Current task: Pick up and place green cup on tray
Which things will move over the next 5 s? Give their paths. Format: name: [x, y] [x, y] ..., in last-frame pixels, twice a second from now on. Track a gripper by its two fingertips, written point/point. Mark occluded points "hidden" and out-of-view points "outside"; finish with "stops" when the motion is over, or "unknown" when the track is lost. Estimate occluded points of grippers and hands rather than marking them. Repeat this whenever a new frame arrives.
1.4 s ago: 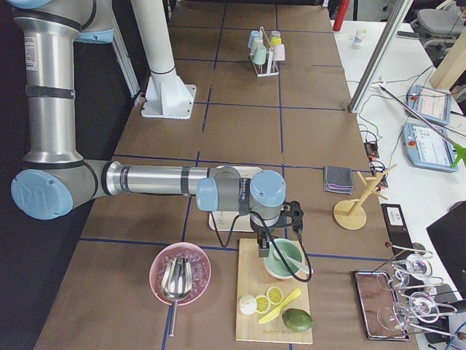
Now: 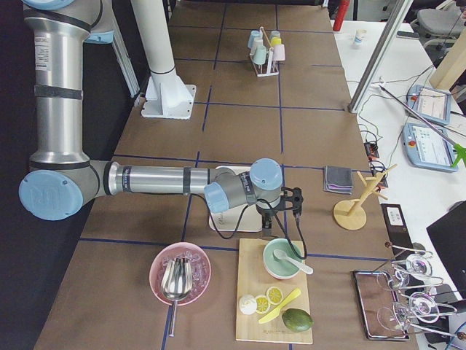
cream rectangular tray: [238, 198] [238, 198] [238, 198] [238, 198] [238, 198] [238, 199] [238, 200] [240, 199] [248, 193] [256, 186] [270, 153]
robot's right gripper: [266, 207]/[264, 231] [246, 210]/[243, 233] [236, 217]/[233, 238] [233, 218]/[229, 238] [231, 222]/[229, 235] [229, 225]/[226, 237] [228, 227]/[226, 238] [228, 231]/[227, 235] [231, 227]/[231, 229] [242, 210]/[241, 211] [257, 187]/[256, 188]

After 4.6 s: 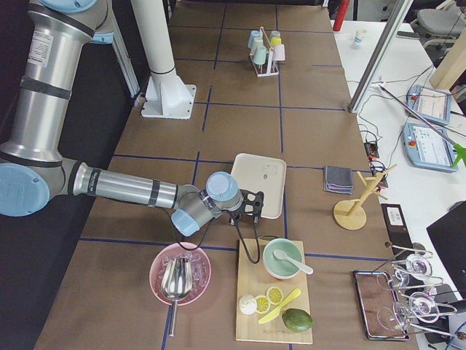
cream rectangular tray: [257, 185] [272, 150] [277, 122] [262, 111] [247, 101] [242, 102] stops
robot's left gripper: outside outside outside outside outside outside outside outside outside outside outside/[254, 1]
robot's right gripper: [242, 208]/[242, 209] [259, 183]/[259, 184] [266, 135]/[266, 136] [249, 117]/[249, 118] [237, 115]/[237, 116] [235, 113]/[235, 116] [241, 104]/[240, 116] [252, 106]/[250, 121] [260, 116]/[260, 131] [262, 137]/[264, 152] [260, 155]/[263, 171]

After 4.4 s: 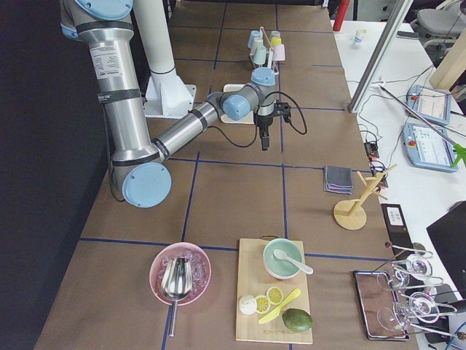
robot's left gripper: outside outside outside/[249, 10] [257, 14]/[246, 20] [258, 25]/[248, 24] [258, 38]/[249, 34] [259, 51]/[251, 44] [263, 53]/[255, 46] [266, 54]/[258, 47] stops
robot's right gripper: [262, 133]/[265, 148] [261, 153]/[264, 168] [258, 158]/[260, 175] stops

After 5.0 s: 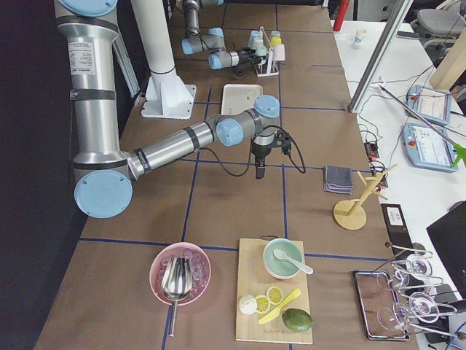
green cup: [260, 55] [261, 53] [263, 51] [263, 48] [263, 46] [262, 44] [261, 43] [260, 39] [260, 34] [258, 29] [257, 25]
robot's left gripper: [266, 56]/[260, 49] [267, 55]/[261, 50] [268, 52]/[263, 47] [269, 48]/[263, 43] [269, 47]/[263, 42] [268, 46]/[262, 41] [266, 45]/[261, 39] [266, 43]/[260, 38] [266, 39]/[260, 34] [266, 27]/[260, 23] [265, 14]/[259, 15]

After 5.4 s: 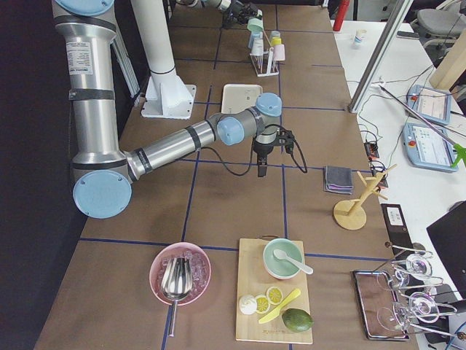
green cup: [256, 21] [254, 39] [253, 55] [253, 70] [252, 78] [252, 85] [251, 89] [249, 92] [247, 94] stops
robot's left gripper: [262, 18]/[255, 24] [258, 32]/[250, 42] [258, 57]/[250, 66] [258, 71]/[251, 78] [257, 78]/[250, 84] [257, 84]/[250, 90] [254, 89]/[248, 95] [252, 92]/[246, 98] [252, 92]/[245, 98] [252, 90]/[243, 98] [252, 88]/[241, 96]
robot's right gripper: [260, 158]/[260, 176] [260, 157]/[261, 175] [260, 157]/[261, 176] [260, 158]/[261, 176] [260, 158]/[261, 176] [264, 167]/[266, 187] [264, 179]/[266, 200] [263, 181]/[266, 202] stops

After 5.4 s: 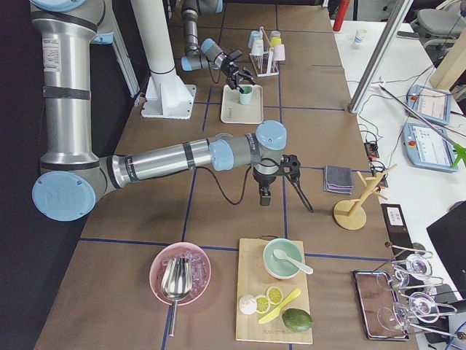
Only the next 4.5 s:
robot's left gripper: [254, 85]/[244, 92] [261, 73]/[250, 81] [275, 59]/[264, 67] [291, 29]/[282, 37] [299, 0]/[292, 6] outside outside outside stops
robot's right gripper: [261, 181]/[263, 203] [261, 181]/[263, 203] [263, 182]/[265, 204] [263, 190]/[266, 213] [259, 210]/[264, 236] [257, 222]/[260, 247] stops

